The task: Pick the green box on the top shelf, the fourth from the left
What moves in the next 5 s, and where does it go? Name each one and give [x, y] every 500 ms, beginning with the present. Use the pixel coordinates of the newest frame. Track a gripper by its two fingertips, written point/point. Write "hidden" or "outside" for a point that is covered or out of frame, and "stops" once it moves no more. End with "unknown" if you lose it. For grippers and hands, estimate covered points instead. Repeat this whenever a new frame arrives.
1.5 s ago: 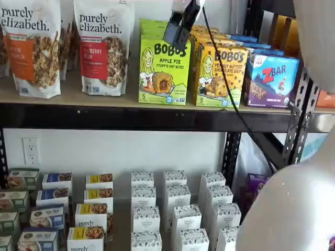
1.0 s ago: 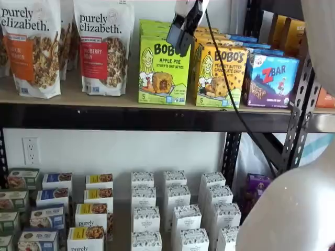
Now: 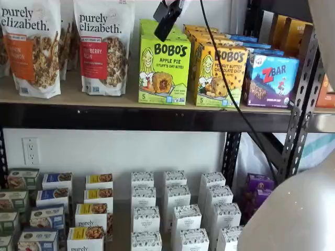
robot gripper: [160, 39]/[158, 19] [156, 41]/[154, 21] [151, 43]/[151, 22] [152, 46]/[151, 26] [155, 48]/[152, 30] [155, 49]/[152, 31] [155, 52]/[152, 34] [154, 58]/[152, 36] [155, 63]/[153, 38] [155, 65]/[153, 41] [154, 65]/[153, 44]

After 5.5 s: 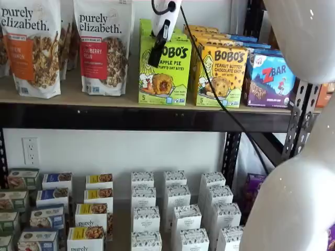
green Bobo's apple pie box: [164, 71] [165, 71] [165, 71] [164, 71] [164, 71] [163, 70] [166, 68] [174, 66] [183, 64] [192, 64] [202, 68]
robot gripper: [153, 65]/[153, 47] [152, 64]/[152, 51] [152, 64]/[152, 51] [151, 63]/[152, 51] [151, 63]/[152, 51] [151, 61]/[151, 49] [153, 59]/[153, 47] [161, 56]/[160, 44] [169, 53]/[167, 42] [179, 52]/[176, 41] [190, 57]/[186, 45]

